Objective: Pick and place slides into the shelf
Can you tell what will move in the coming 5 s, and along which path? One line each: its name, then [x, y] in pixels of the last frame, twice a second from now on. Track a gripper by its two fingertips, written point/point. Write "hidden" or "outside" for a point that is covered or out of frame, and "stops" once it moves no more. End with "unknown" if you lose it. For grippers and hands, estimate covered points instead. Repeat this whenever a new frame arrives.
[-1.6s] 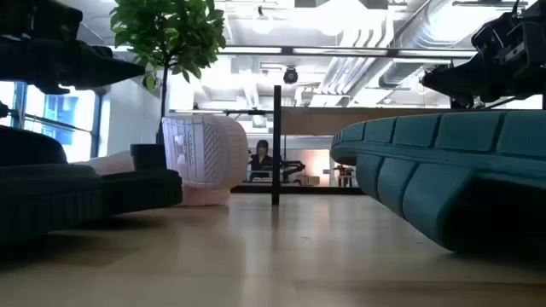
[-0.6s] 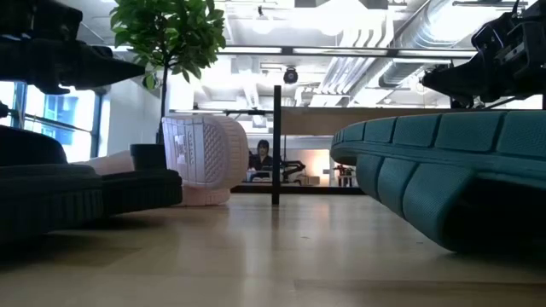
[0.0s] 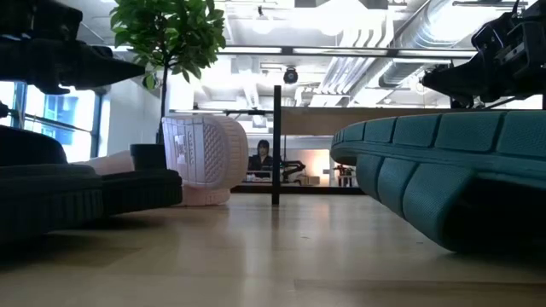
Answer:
robot's left gripper: [145, 65]/[145, 65] [145, 63]/[145, 63] [145, 48]/[145, 48] [144, 49]/[144, 49] [144, 60]/[144, 60] [146, 63]/[146, 63] stops
robot's right gripper: [423, 81]/[423, 81] [422, 77]/[422, 77] outside outside outside outside outside outside outside outside outside

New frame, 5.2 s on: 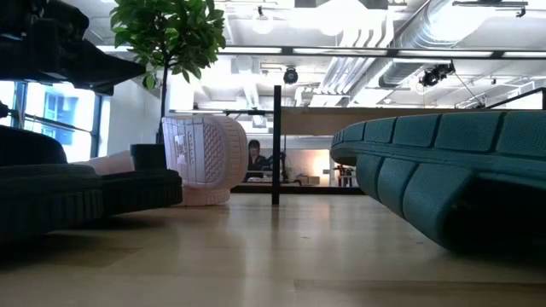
teal slide sandal: hidden [533, 128] [482, 141] hidden hidden hidden hidden hidden hidden hidden hidden
robot's right gripper: outside outside [484, 125]/[484, 125] [526, 154]/[526, 154] [529, 153]/[529, 153] [524, 157]/[524, 157] [522, 166]/[517, 150] [524, 148]/[521, 131] outside outside outside

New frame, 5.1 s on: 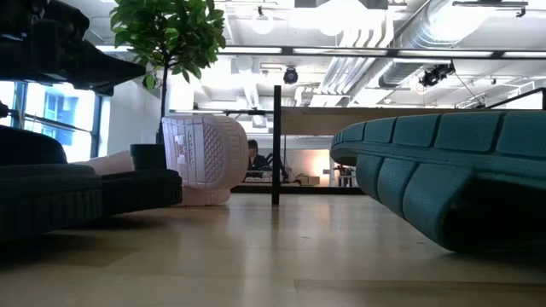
robot's left gripper: [146, 66]/[146, 66] [146, 66]/[146, 66] [146, 66]/[146, 66] [146, 66]/[146, 66] [146, 66]/[146, 66] outside outside outside [177, 33]/[176, 33] [260, 126]/[260, 126] [290, 117]/[253, 154]
robot's right gripper: outside outside outside [541, 197]/outside [540, 200]/outside [503, 169]/[504, 164] [467, 123]/[468, 120] stops

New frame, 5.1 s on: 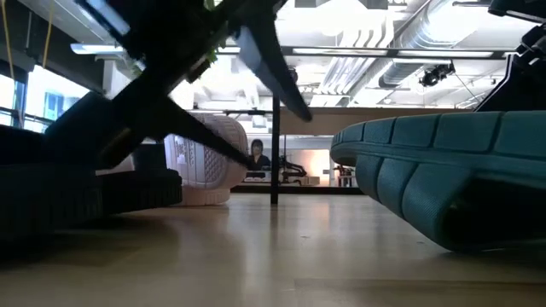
teal slide sandal: [456, 172] [456, 172] [457, 172] [460, 170] [465, 159] [470, 147] hidden hidden hidden hidden [275, 6]
black slide sandal: [43, 192] [66, 209] [91, 214] stops
black slide sandal: [98, 188] [104, 196] [112, 196] stops
robot's left gripper: [306, 112]/[262, 159] [349, 105]/[315, 156] [364, 114]/[336, 158] [380, 118]/[354, 160] [374, 133]/[369, 142] [373, 126]/[370, 130] [367, 52]/[364, 55] outside outside outside outside
robot's right gripper: [468, 125]/[469, 122] [466, 123]/[467, 119] [466, 123]/[467, 119] [466, 122]/[466, 119] [466, 122]/[466, 119] [465, 122]/[466, 119] [454, 108]/[455, 105] [452, 43]/[448, 43] outside outside outside

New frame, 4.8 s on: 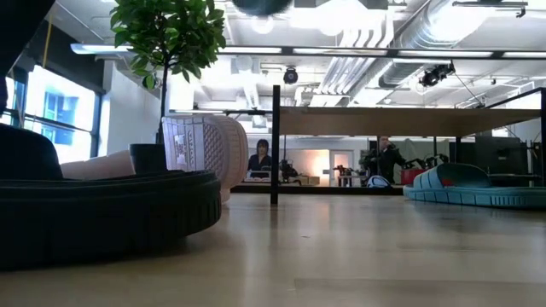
teal slide sandal: [264, 3] [290, 10] [300, 14] [312, 19] [318, 20] [320, 21] [334, 22] [348, 22] [363, 23] [444, 43] [491, 102]
robot's left gripper: outside outside [266, 5]/[264, 2] [266, 14]/[264, 11] [266, 19]/[265, 17] [266, 20]/[264, 18] [266, 20]/[264, 18] [269, 24]/[262, 15] [266, 5]/outside outside outside

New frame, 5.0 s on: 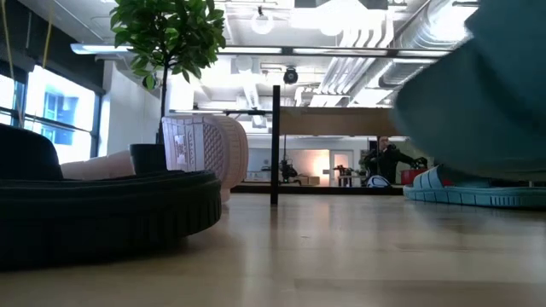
teal slide sandal: [491, 102] [388, 27] [303, 19] [218, 11] [150, 5] [152, 10] [154, 15] [157, 15] [173, 16] [205, 22] [235, 32]

